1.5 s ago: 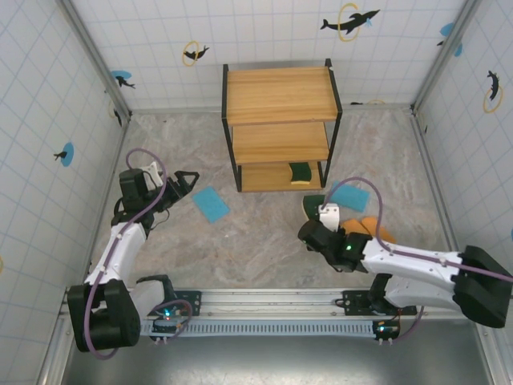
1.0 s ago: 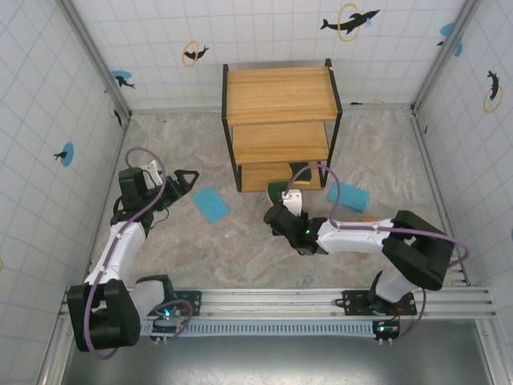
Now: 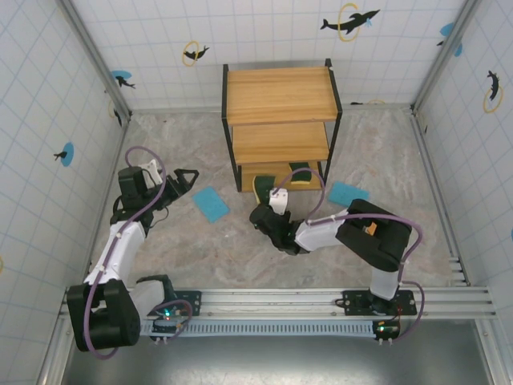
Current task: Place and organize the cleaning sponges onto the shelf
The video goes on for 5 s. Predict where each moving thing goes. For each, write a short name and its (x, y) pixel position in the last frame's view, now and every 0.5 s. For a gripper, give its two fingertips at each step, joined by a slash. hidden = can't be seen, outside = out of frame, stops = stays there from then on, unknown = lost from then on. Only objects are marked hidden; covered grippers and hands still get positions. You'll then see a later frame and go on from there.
green and yellow sponge: (264, 189) (263, 185) (261, 180) (260, 176) (260, 175) (260, 173) (262, 173) stops
robot's right gripper: (260, 205)/(272, 206) (256, 194)/(267, 196) (253, 191)/(264, 193) (256, 189)/(267, 191) (255, 186)/(266, 188) (254, 181)/(265, 183) (257, 179)/(267, 181) (258, 183)/(269, 184) (257, 180)/(268, 182) stops

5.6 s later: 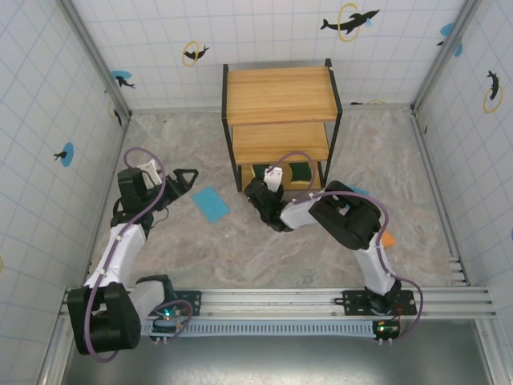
robot's right gripper: (255, 179)/(272, 182) (255, 179)/(272, 182) (253, 179)/(271, 182) (251, 181)/(270, 183) (252, 174)/(269, 178) (252, 176)/(270, 180) (254, 176)/(271, 180) (253, 181)/(272, 185) (253, 181)/(273, 184) (261, 185)/(274, 186) (264, 187)/(264, 187)

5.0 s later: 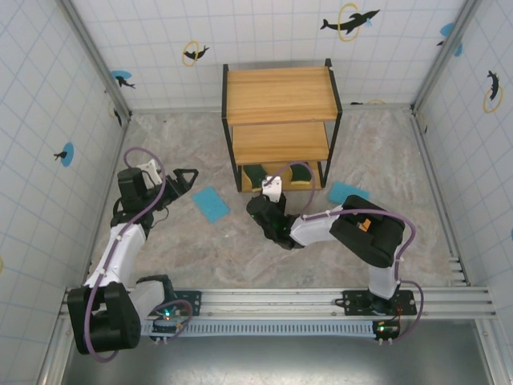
robot's right gripper: (264, 187)/(264, 187) (265, 188)/(265, 188) (263, 191)/(263, 191) (261, 193)/(261, 193) (260, 192)/(260, 192) (255, 191)/(255, 191) (257, 186)/(257, 186) (254, 184)/(254, 184) (253, 184)/(253, 184) (247, 198)/(253, 197) (262, 202)/(279, 197)

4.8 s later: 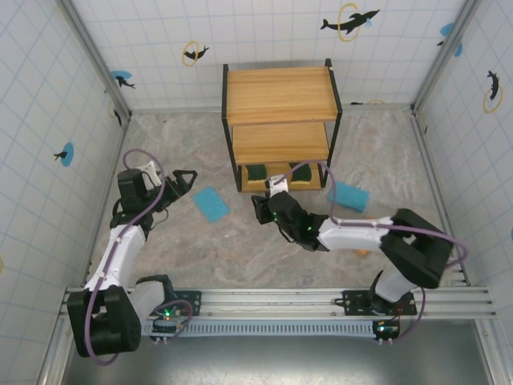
robot's left gripper: (180, 185)/(195, 173) (176, 186)/(192, 172) (181, 183)/(198, 168) (182, 183)/(199, 167) (185, 187)/(204, 173) (181, 193)/(199, 178) (176, 196)/(192, 181) (176, 199)/(192, 184) stops
robot's right gripper: (253, 197)/(266, 194) (286, 204)/(307, 198) (292, 210)/(314, 203) (278, 219)/(298, 209) (245, 215)/(265, 203) (218, 211)/(241, 199) (205, 210)/(227, 198) (207, 211)/(228, 200) stops

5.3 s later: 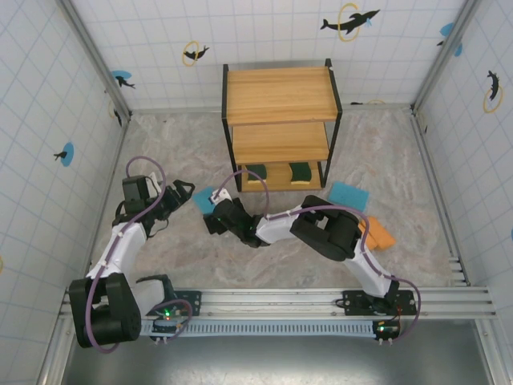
blue sponge: (211, 205) (211, 205) (209, 204) (209, 204) (213, 212) (226, 223) (239, 229) (253, 214) (277, 194) (305, 181) (313, 173)
robot's right gripper: (206, 216)/(227, 204) (206, 217)/(227, 204) (205, 215)/(222, 204) (209, 213)/(218, 207) (214, 222)/(222, 217) (230, 236)/(236, 230) (242, 237)/(248, 232) (252, 228)/(258, 223) (281, 206)/(289, 203) (304, 195)/(313, 194) (311, 186)/(321, 185)

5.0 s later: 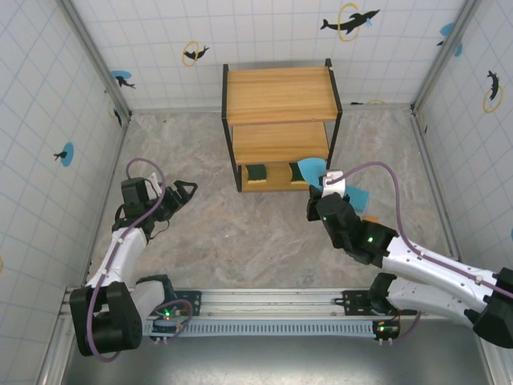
blue sponge: (313, 173) (309, 161) (305, 151) (303, 147) (302, 143) (299, 139) (300, 137) stops
robot's right gripper: (311, 186)/(320, 185) (308, 174)/(318, 174) (302, 164)/(311, 164) (300, 159)/(309, 159) (298, 156)/(306, 157) (294, 149)/(302, 150) (295, 148)/(303, 149) (293, 146)/(301, 147) (293, 145)/(305, 147) stops

